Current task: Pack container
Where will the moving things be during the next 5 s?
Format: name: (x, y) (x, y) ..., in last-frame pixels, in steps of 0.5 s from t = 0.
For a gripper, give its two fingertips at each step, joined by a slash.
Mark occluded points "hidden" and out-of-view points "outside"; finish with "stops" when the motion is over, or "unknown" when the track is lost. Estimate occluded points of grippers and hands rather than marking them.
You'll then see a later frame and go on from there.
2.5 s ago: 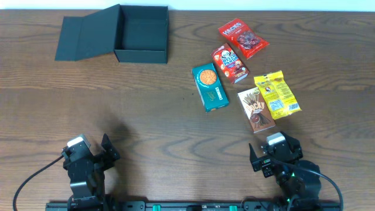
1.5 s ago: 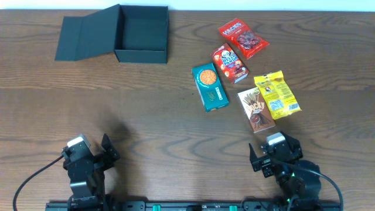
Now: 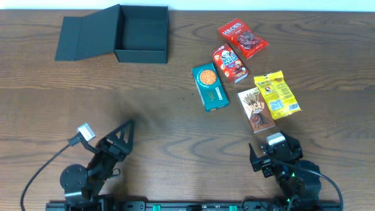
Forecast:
dark green box with hinged lid: (116, 35) (116, 35) (116, 35) (116, 35) (116, 36) (120, 43) (132, 53) (142, 58) (150, 59) (158, 61) (162, 62)
robot's left gripper: (123, 126)/(132, 123) (111, 81)/(129, 73) (114, 23)/(134, 11) (137, 61)/(146, 37) (143, 60)/(145, 50) (142, 68)/(145, 62) (133, 86)/(138, 84) (128, 83)/(133, 84) (128, 80)/(141, 84) (131, 81)/(143, 83) (159, 64)/(160, 63)

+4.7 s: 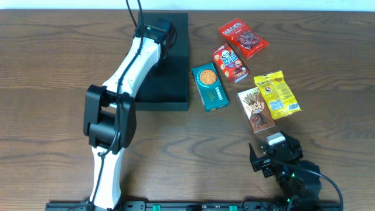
dark green box with hinged lid: (162, 62) (163, 62) (164, 62) (166, 62) (168, 65) (169, 67) stops
robot's left gripper: (131, 69)/(151, 69) (169, 78)/(169, 78) (189, 84)/(190, 84) (194, 84)/(195, 84) (193, 92)/(194, 92) (195, 96)/(195, 96) (197, 89)/(197, 89) (198, 87)/(198, 87) (196, 88)/(197, 88) (149, 40)/(149, 40) (102, 31)/(102, 31)

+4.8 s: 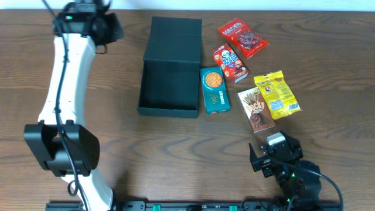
teal cookie box: (215, 90) (215, 90) (215, 90) (215, 90) (215, 90) (215, 90) (215, 90) (215, 89) (215, 89) (213, 78) (204, 64)
robot's left gripper: (109, 31)/(109, 31) (102, 31)/(102, 31) (102, 24)/(103, 24) (104, 24)/(104, 24) (105, 31)/(105, 31) (105, 31)/(105, 31) (105, 32)/(106, 31) (105, 32)/(106, 31) (105, 32)/(106, 32) (104, 32)/(105, 32) (100, 32)/(101, 31)
robot's right gripper: (251, 144)/(279, 132) (249, 131)/(281, 118) (233, 159)/(259, 126) (253, 104)/(278, 93) (224, 65)/(246, 61) (206, 83)/(230, 78) (202, 95)/(227, 89) (203, 100)/(226, 92) (206, 99)/(225, 93) (203, 82)/(223, 76) (202, 58)/(221, 53)

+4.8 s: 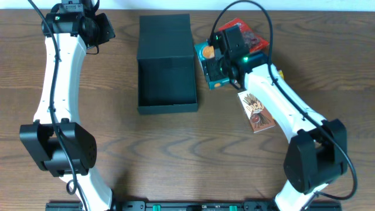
teal cookie box: (213, 64) (190, 63) (177, 78) (178, 85) (180, 86) (181, 86) (184, 86) (186, 86) stops
robot's left gripper: (103, 32)/(104, 32) (82, 33)/(84, 32) (57, 37)/(59, 36) (58, 37)/(60, 36) (57, 33)/(59, 32) (45, 36)/(48, 34) (47, 36)/(49, 34) (49, 39)/(51, 37) (83, 55)/(84, 54) (130, 58)/(131, 58) (140, 67)/(140, 67)
robot's right gripper: (205, 69)/(224, 63) (182, 65)/(202, 60) (163, 83)/(182, 83) (160, 75)/(188, 77) (157, 74)/(158, 74) (158, 87)/(158, 87) (169, 86)/(169, 86) (173, 86)/(173, 86) (193, 62)/(193, 62) (218, 77)/(218, 77) (215, 96)/(215, 96)

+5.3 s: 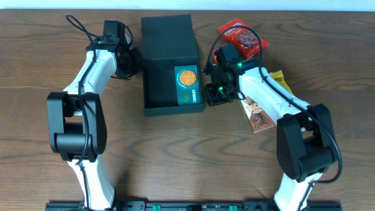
brown Pocky box: (256, 110) (256, 110) (256, 110) (256, 110) (256, 110) (256, 110) (256, 110) (256, 110) (255, 110) (253, 106) (237, 90)
robot's left gripper: (142, 66)/(143, 66) (144, 64)/(145, 64) (146, 64)/(146, 64) (145, 69)/(146, 69) (138, 69)/(138, 69) (137, 66)/(138, 66) (137, 66)/(138, 66) (137, 65)/(137, 65) (137, 65)/(137, 65) (137, 65)/(137, 65) (118, 66)/(118, 66)
robot's right gripper: (208, 101)/(208, 101) (204, 102)/(204, 102) (204, 105)/(204, 105) (229, 81)/(230, 81) (234, 78)/(256, 64) (244, 101)/(268, 93) (241, 111)/(265, 104) (242, 112)/(266, 105) (244, 113)/(264, 107) (243, 112)/(262, 108) (239, 81)/(259, 78)

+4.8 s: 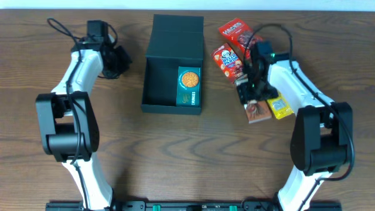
brown Pocky box: (253, 100) (212, 75) (178, 65) (163, 77) (161, 84) stops
robot's left gripper: (127, 64)/(128, 64) (107, 70)/(107, 70) (80, 78)/(81, 78) (73, 77)/(73, 76) (73, 77)/(73, 76) (73, 78)/(74, 77) (81, 77)/(82, 75) (80, 80)/(90, 69) (101, 68)/(117, 61) (117, 67)/(133, 65) (115, 68)/(134, 67)
robot's right gripper: (242, 100)/(262, 96) (211, 61)/(230, 57) (157, 67)/(175, 63) (151, 73)/(168, 74) (148, 78)/(172, 79) (186, 48)/(215, 44) (232, 48)/(257, 38) (227, 66)/(249, 55) (224, 69)/(246, 58) (224, 70)/(245, 58) (225, 71)/(243, 61)

